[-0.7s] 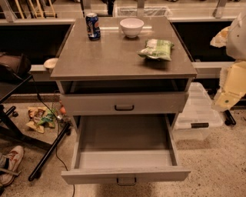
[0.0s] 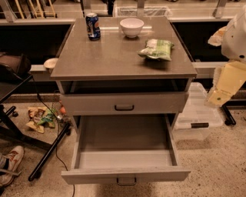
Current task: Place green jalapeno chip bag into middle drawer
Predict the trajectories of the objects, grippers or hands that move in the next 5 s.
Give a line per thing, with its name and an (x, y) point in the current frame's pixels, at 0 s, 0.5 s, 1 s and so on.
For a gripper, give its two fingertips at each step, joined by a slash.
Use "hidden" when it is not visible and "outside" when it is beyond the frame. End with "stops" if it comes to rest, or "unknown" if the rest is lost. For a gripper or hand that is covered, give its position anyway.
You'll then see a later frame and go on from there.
green jalapeno chip bag: (157, 50) (157, 50) (157, 50) (157, 50) (157, 50) (157, 50) (156, 50) (154, 51) (154, 51) (157, 53) (168, 56)
robot gripper with yellow fingers: (208, 104)/(209, 42) (193, 100)/(197, 48) (178, 95)/(184, 54) (166, 89)/(174, 56) (159, 81)/(167, 51) (152, 72)/(160, 46) (149, 67)/(155, 45) (148, 64)/(153, 46) (148, 61)/(152, 48) (154, 57)/(156, 50) (168, 54)/(170, 48)

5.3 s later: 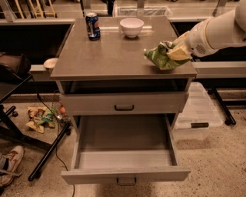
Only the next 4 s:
green jalapeno chip bag: (167, 56) (165, 62) (166, 74) (167, 90) (161, 107) (153, 129) (148, 141) (147, 142) (146, 140)
robot gripper with yellow fingers: (167, 54)/(169, 48) (167, 60)/(169, 53) (169, 73)/(171, 64) (173, 90)/(174, 80) (167, 107)/(170, 98) (157, 128)/(159, 121) (150, 140)/(152, 134) (148, 140)/(150, 135) (146, 139)/(148, 134)

